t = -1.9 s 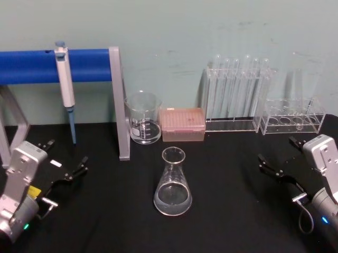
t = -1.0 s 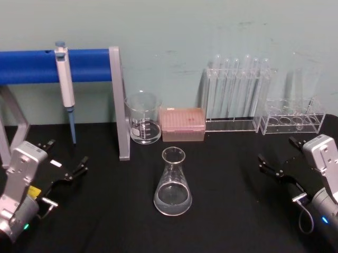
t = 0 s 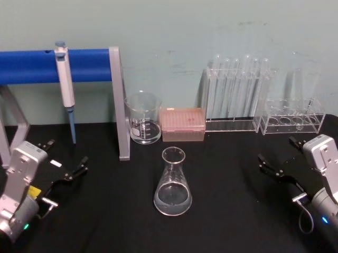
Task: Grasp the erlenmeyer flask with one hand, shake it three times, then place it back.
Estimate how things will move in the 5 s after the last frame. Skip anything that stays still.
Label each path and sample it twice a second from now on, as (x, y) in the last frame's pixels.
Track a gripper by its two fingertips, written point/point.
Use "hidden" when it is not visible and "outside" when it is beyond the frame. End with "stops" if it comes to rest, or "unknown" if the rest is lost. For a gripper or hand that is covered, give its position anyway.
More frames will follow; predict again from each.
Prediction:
robot's right gripper: (262, 156)/(291, 139) (261, 160)/(290, 143) (249, 178)/(275, 157) (221, 191)/(243, 166) (204, 191)/(224, 165) (195, 188)/(214, 162) (185, 185)/(204, 159) (178, 183)/(197, 157) (171, 179)/(190, 155) (165, 175)/(184, 151) (163, 171)/(182, 147)

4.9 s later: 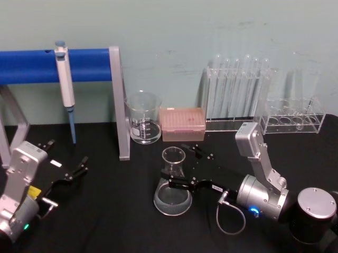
glass erlenmeyer flask: (173, 185) (173, 185) (173, 185) (173, 185) (173, 185) (173, 185) (174, 183) (183, 172) (194, 159) (212, 143) (217, 142)
robot's right gripper: (163, 172)/(182, 147) (162, 171)/(181, 147) (162, 172)/(181, 149) (162, 172)/(181, 149) (162, 172)/(181, 149) (165, 167)/(176, 153) (166, 165)/(175, 155) (169, 161)/(178, 151) (190, 136)/(201, 128) (211, 121)/(224, 114) (213, 121)/(226, 113)

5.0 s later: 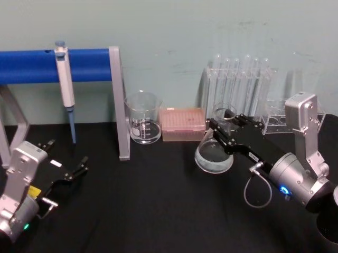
glass erlenmeyer flask: (217, 142) (195, 159) (176, 177) (176, 175) (200, 157) (239, 138) (254, 129) (229, 134) (199, 151) (185, 164) (202, 153)
robot's right gripper: (213, 121)/(226, 113) (192, 135)/(204, 125) (168, 160)/(178, 147) (167, 160)/(177, 146) (195, 135)/(207, 125) (244, 111)/(258, 105) (262, 104)/(276, 99) (232, 109)/(245, 103) (192, 133)/(203, 123) (176, 147)/(187, 135) (185, 138)/(196, 127)

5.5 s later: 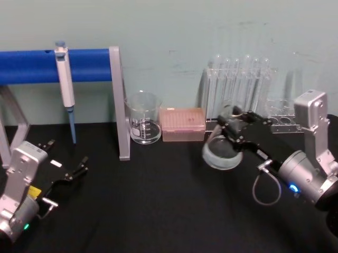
glass erlenmeyer flask: (225, 138) (247, 132) (236, 138) (206, 154) (196, 160) (196, 160) (196, 164) (195, 171) (192, 177) (190, 180) (189, 181)
robot's right gripper: (222, 117)/(235, 110) (249, 110)/(263, 104) (233, 115)/(246, 108) (201, 134)/(212, 125) (190, 141)/(202, 130) (190, 140)/(201, 130) (190, 143)/(201, 133) (188, 153)/(198, 143) (183, 160)/(193, 149) (180, 163)/(190, 152) (179, 165)/(189, 154)

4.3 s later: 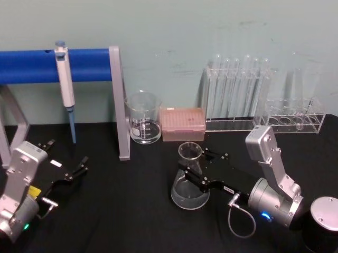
robot's right gripper: (182, 161)/(192, 151) (179, 164)/(189, 153) (179, 165)/(189, 155) (180, 166)/(189, 155) (180, 166)/(189, 155) (180, 166)/(189, 155) (176, 170)/(193, 152) (174, 173)/(195, 150) (175, 173)/(196, 149) (180, 175)/(201, 150) (200, 176)/(221, 152)

